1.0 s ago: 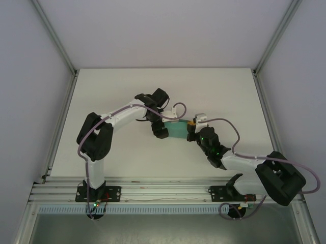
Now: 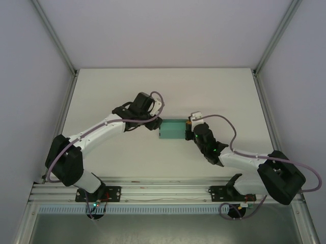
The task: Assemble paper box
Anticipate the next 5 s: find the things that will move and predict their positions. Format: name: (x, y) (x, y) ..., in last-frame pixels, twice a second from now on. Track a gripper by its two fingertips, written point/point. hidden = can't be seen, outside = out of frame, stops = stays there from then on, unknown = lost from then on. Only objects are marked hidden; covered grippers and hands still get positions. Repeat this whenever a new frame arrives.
robot's left gripper: (154, 115)/(160, 121) (156, 118)/(160, 121) (159, 120)/(160, 120) (160, 121)/(160, 121) (160, 122)/(161, 122) (162, 125)/(162, 125) (163, 126)/(163, 126) (164, 127)/(164, 127) (164, 127)/(164, 127) (154, 127)/(164, 130) (157, 122)/(165, 123)
robot's right gripper: (186, 121)/(186, 121) (185, 122)/(185, 122) (185, 122)/(185, 122) (185, 122)/(185, 122) (185, 123)/(185, 123) (186, 123)/(186, 123) (185, 128)/(191, 125) (183, 120)/(197, 116) (188, 122)/(197, 121) (187, 122)/(193, 121) (188, 122)/(193, 122)

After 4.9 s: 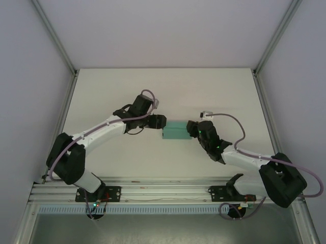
robot's left gripper: (155, 120)/(165, 122) (163, 126)/(165, 126) (163, 123)/(166, 124) (141, 102)/(159, 104) (113, 117)/(131, 115) (111, 120)/(130, 117) (111, 119)/(130, 117) (111, 120)/(130, 117) (111, 115)/(130, 112) (90, 117)/(108, 112) (90, 115)/(108, 111)
robot's right gripper: (188, 122)/(193, 122) (188, 124)/(192, 123) (190, 123)/(193, 122) (178, 115)/(195, 107) (177, 136)/(179, 118) (173, 134)/(172, 123) (172, 123)/(170, 114) (169, 132)/(164, 117) (173, 136)/(173, 117) (217, 115)/(236, 113) (219, 114)/(236, 116)

